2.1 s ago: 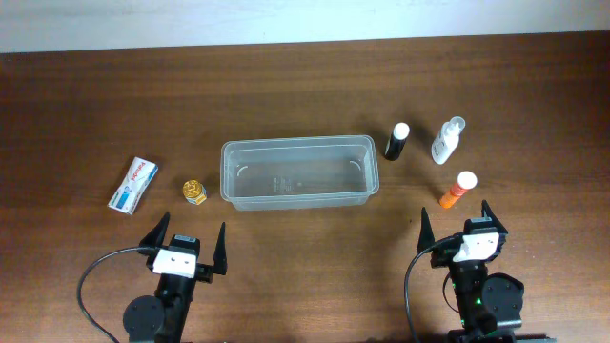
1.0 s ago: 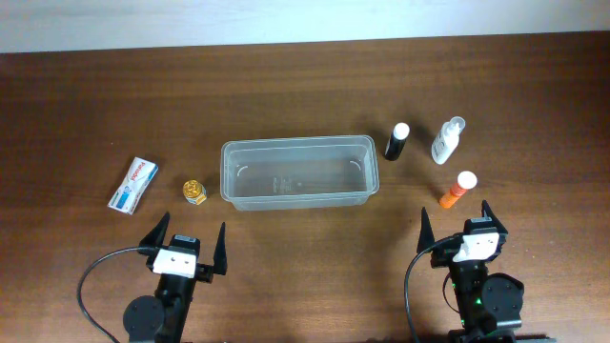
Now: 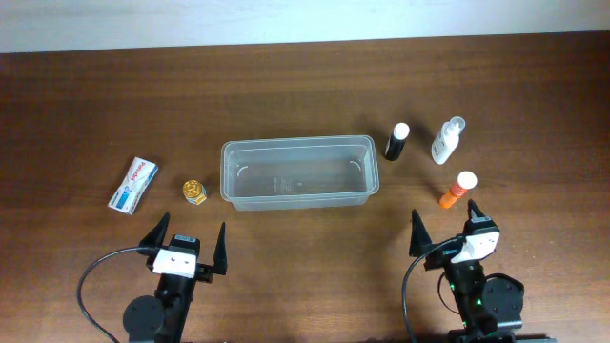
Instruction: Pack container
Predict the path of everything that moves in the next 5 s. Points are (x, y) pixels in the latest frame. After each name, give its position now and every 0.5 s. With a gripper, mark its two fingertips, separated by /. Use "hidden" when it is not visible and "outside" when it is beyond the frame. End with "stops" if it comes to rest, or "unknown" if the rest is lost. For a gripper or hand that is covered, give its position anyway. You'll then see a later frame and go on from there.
robot's right gripper: (416, 212)/(463, 204) (429, 198)/(484, 179) (421, 84)/(475, 74) (455, 113)/(503, 121) (455, 108)/(501, 121) (456, 102)/(503, 114) (444, 113)/(489, 121) (432, 131)/(477, 133) (430, 131)/(469, 132) (437, 134)/(453, 135) (443, 137)/(451, 138)

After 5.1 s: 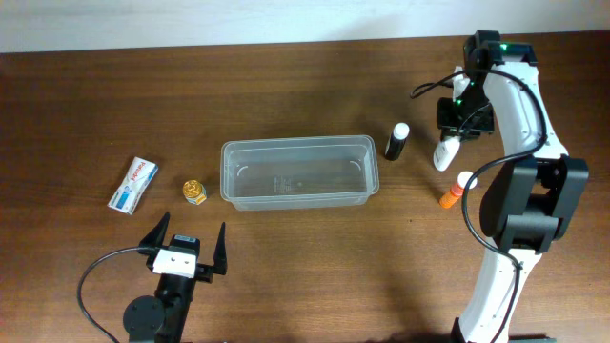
white bottle with clear cap: (449, 148) (457, 120) (442, 97) (401, 113) (371, 141) (364, 151) (356, 150) (350, 155) (350, 161) (348, 166) (348, 167)
robot's right gripper: (444, 140)/(452, 140) (461, 109)/(469, 110) (446, 88)/(454, 90) (367, 106)/(375, 104) (368, 139)/(377, 138) (356, 146)/(364, 145) (349, 143)/(357, 143) (343, 150)/(351, 150) (343, 157)/(351, 157) (342, 156)/(354, 156) (339, 154)/(367, 154)

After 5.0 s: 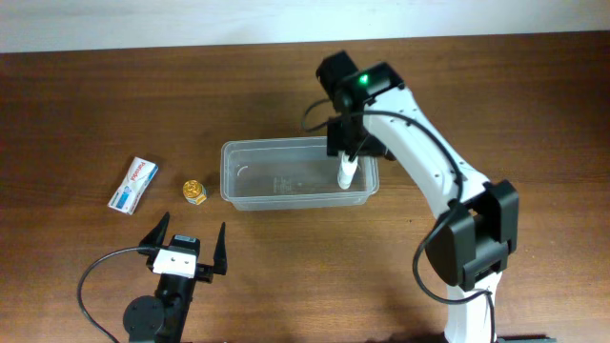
dark bottle with white cap: (396, 141) (396, 141) (396, 141) (396, 141) (396, 141) (396, 141) (397, 141) (402, 139) (409, 122) (352, 118) (328, 135)
robot's right gripper: (339, 154)/(367, 154) (367, 99)/(414, 106) (384, 116)/(425, 124) (383, 129)/(422, 139) (385, 132)/(423, 141) (384, 137)/(415, 144) (391, 147)/(404, 149) (394, 151)/(404, 153) (400, 128)/(411, 128) (342, 126)/(354, 124) (319, 139)/(331, 137)

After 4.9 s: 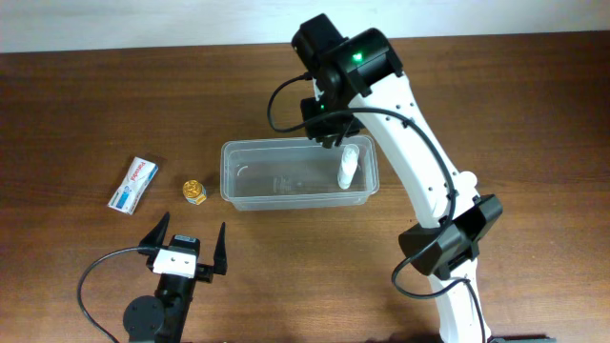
dark bottle with white cap: (329, 130) (327, 148) (326, 160) (330, 163) (334, 166) (335, 163) (335, 163) (335, 165) (335, 171) stops
robot's right gripper: (321, 137)/(333, 134) (318, 154)/(330, 154) (315, 165)/(326, 164) (324, 170)/(334, 170) (327, 173)/(338, 173) (328, 169)/(339, 169) (327, 168)/(338, 168) (325, 168)/(340, 167) (326, 168)/(341, 167) (333, 129)/(351, 129) (355, 102)/(393, 103)

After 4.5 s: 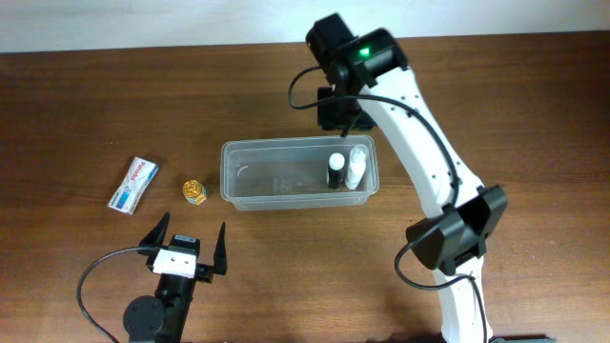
orange tube with white cap: hidden hidden (457, 190) (457, 190) (457, 190) (457, 189) (459, 183) (435, 168) (406, 168) (378, 172) (350, 175)
robot's right gripper: (333, 127)/(353, 127) (360, 101)/(400, 103) (453, 145)/(493, 156) (444, 173)/(479, 182) (442, 187)/(466, 192) (448, 190)/(457, 192) (450, 187)/(459, 189) (437, 169)/(447, 169) (384, 171)/(395, 170) (354, 182)/(364, 181) (347, 181)/(357, 180)

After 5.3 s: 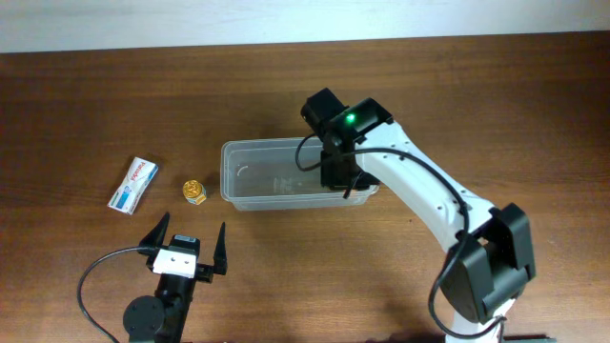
robot's left gripper: (170, 214)/(221, 224) (170, 214)/(221, 224) (170, 214)/(221, 224) (170, 214)/(221, 224) (170, 214)/(221, 224) (170, 214)/(221, 224) (170, 214)/(221, 224) (174, 216)/(224, 225) (145, 182)/(202, 188) (156, 167)/(208, 171) (137, 179)/(186, 166)
robot's right gripper: (345, 185)/(355, 184) (342, 184)/(351, 184) (342, 185)/(351, 185) (338, 184)/(354, 186) (336, 178)/(358, 178) (351, 125)/(400, 127) (485, 93)/(534, 120) (533, 98)/(579, 133) stops

